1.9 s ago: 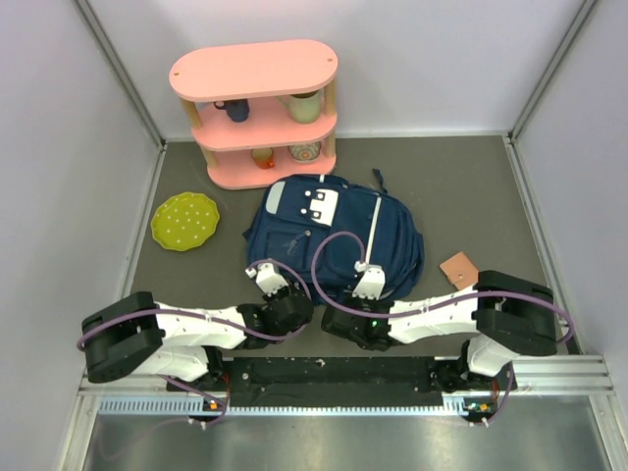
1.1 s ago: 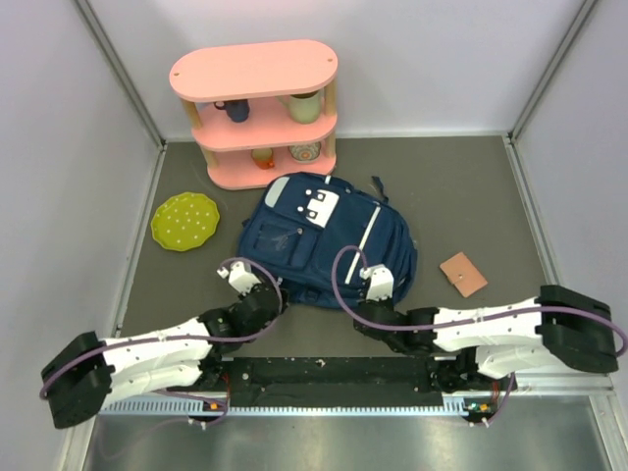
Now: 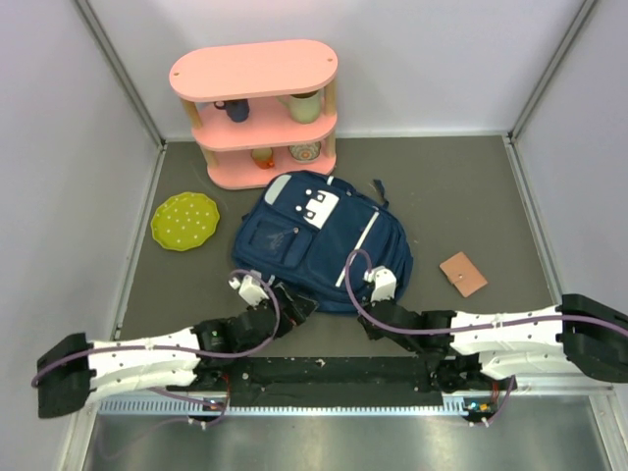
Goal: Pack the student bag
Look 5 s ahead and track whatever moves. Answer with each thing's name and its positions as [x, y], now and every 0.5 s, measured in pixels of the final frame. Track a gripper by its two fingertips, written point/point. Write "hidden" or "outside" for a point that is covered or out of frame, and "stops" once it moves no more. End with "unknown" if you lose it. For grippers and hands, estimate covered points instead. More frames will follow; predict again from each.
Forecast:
navy blue backpack: [323, 241] [323, 241] [323, 241] [338, 249] [326, 253] [318, 252] stops
robot's left gripper: [295, 317]/[316, 304] [314, 304]/[330, 289] [322, 294]/[322, 294] [325, 305]/[325, 305] [288, 296]/[288, 296] [279, 291]/[280, 290] [262, 292]/[280, 281] [268, 293]/[279, 281] [274, 317]/[294, 304] [294, 313]/[315, 304] [309, 304]/[311, 303]
robot's right gripper: [360, 316]/[360, 316] [359, 317]/[359, 317] [360, 316]/[360, 316] [356, 331]/[356, 331] [344, 336]/[344, 336] [356, 329]/[356, 329] [352, 333]/[352, 333] [350, 330]/[350, 330] stops

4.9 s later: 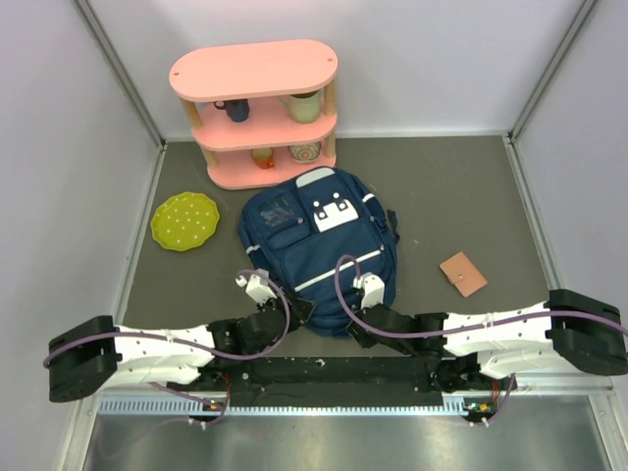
navy blue backpack: [319, 250] [315, 246] [315, 246] [314, 245] [314, 248] [314, 250] [314, 250] [314, 250] [313, 249] [306, 255] [302, 259]
robot's left gripper: [307, 306]/[314, 303] [292, 296]/[292, 296] [283, 297]/[284, 297] [279, 295]/[279, 295] [264, 293]/[283, 284] [262, 308]/[277, 293] [273, 324]/[293, 311] [294, 322]/[318, 309] [298, 312]/[298, 312] [263, 317]/[263, 317] [258, 317]/[258, 317]
robot's right gripper: [349, 326]/[349, 326] [334, 331]/[334, 331] [332, 327]/[332, 327] [354, 309]/[354, 309] [348, 318]/[348, 318] [342, 320]/[342, 320] [340, 318]/[340, 318] [342, 318]/[342, 318] [346, 316]/[346, 316] [352, 312]/[352, 312] [367, 300]/[367, 300]

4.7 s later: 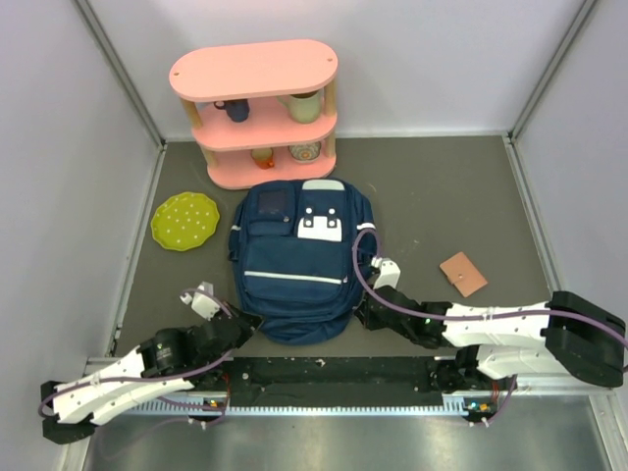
navy blue backpack: [301, 259] [302, 258] [296, 254] [302, 252] [319, 251] [336, 250] stops
robot's left gripper: [260, 318]/[260, 318] [258, 315]/[258, 315] [258, 314]/[258, 314] [256, 314]/[256, 314] [264, 304]/[265, 304] [260, 300]/[287, 289] [275, 306]/[296, 292] [285, 303]/[285, 303] [285, 301]/[285, 301] stops
robot's right gripper: [357, 311]/[357, 311] [376, 285]/[376, 285] [375, 264]/[375, 264] [370, 257]/[370, 257] [384, 282]/[384, 282] [380, 298]/[380, 298] [378, 293]/[378, 293] [388, 288]/[388, 288] [396, 275]/[396, 275] [387, 287]/[387, 287] [394, 277]/[397, 277]

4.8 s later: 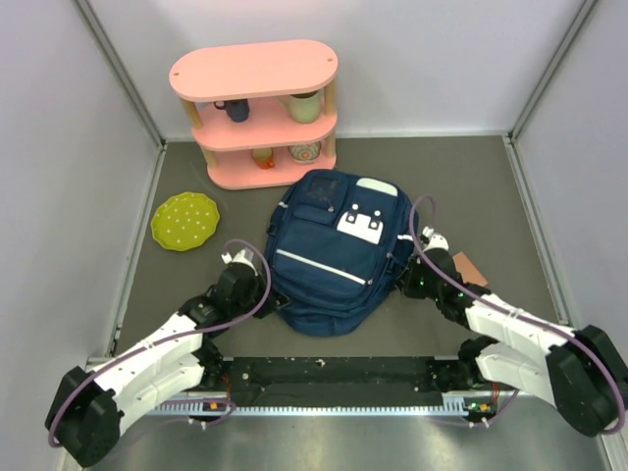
navy blue backpack: [339, 251] [340, 251] [341, 251] [341, 251] [341, 251] [341, 251] [341, 250] [339, 244] [337, 236] stops
robot's left gripper: [289, 301]/[289, 301] [287, 301]/[292, 298] [276, 298]/[297, 284] [264, 285]/[290, 273] [272, 272]/[301, 267] [268, 288]/[295, 279] [278, 310]/[297, 299] [277, 282]/[279, 281] [250, 247]/[272, 234] [246, 255]/[271, 243] [292, 282]/[315, 268]
robot's right gripper: [398, 281]/[398, 281] [390, 277]/[410, 279] [397, 271]/[421, 270] [385, 263]/[413, 258] [374, 255]/[403, 247] [393, 213]/[424, 221] [399, 206]/[414, 214] [415, 231]/[415, 231] [403, 252]/[420, 263] [397, 222]/[419, 230] [387, 218]/[411, 225]

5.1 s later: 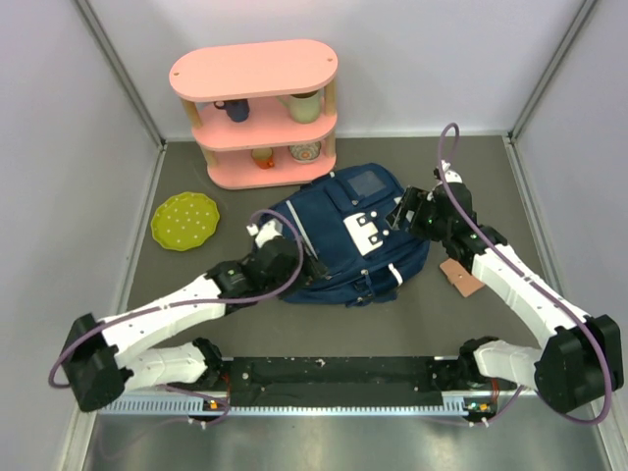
robot's left gripper: [302, 283]/[326, 270] [329, 277]/[351, 263] [330, 279]/[346, 268] [336, 278]/[343, 273] [329, 280]/[333, 278] [324, 279]/[342, 269] [332, 279]/[332, 279] [303, 272]/[325, 264] [264, 265]/[295, 251] [257, 274]/[287, 259] [260, 278]/[290, 264]
robot's right gripper: [387, 218]/[411, 224] [387, 218]/[411, 225] [388, 219]/[412, 226] [387, 220]/[411, 227] [387, 224]/[411, 230] [387, 224]/[411, 231] [387, 225]/[411, 232] [380, 233]/[401, 234] [342, 283]/[357, 272] [330, 285]/[347, 275] [323, 286]/[340, 275]

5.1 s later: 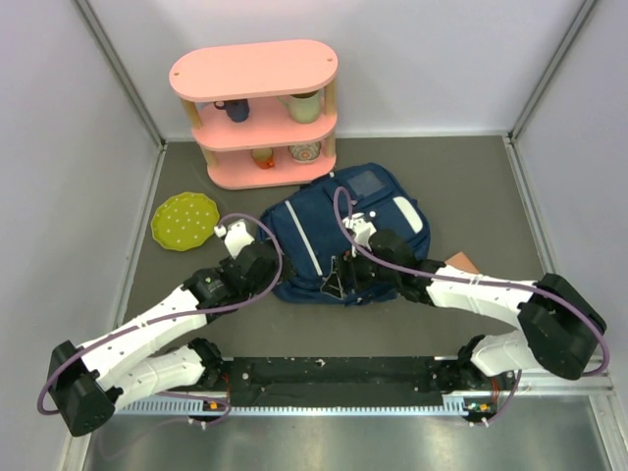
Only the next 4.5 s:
robot's left gripper: [260, 279]/[290, 265] [265, 281]/[295, 267] [311, 286]/[332, 276] [331, 286]/[341, 282] [330, 283]/[334, 281] [325, 280]/[332, 277] [326, 280]/[326, 280] [328, 281]/[328, 281] [331, 282]/[331, 282] [325, 283]/[325, 283]
robot's right gripper: [321, 289]/[338, 277] [321, 297]/[338, 283] [361, 252]/[385, 248] [363, 255]/[387, 252] [362, 256]/[386, 253] [362, 256]/[386, 254] [358, 259]/[381, 257] [334, 264]/[348, 266] [340, 262]/[347, 265] [348, 259]/[348, 259]

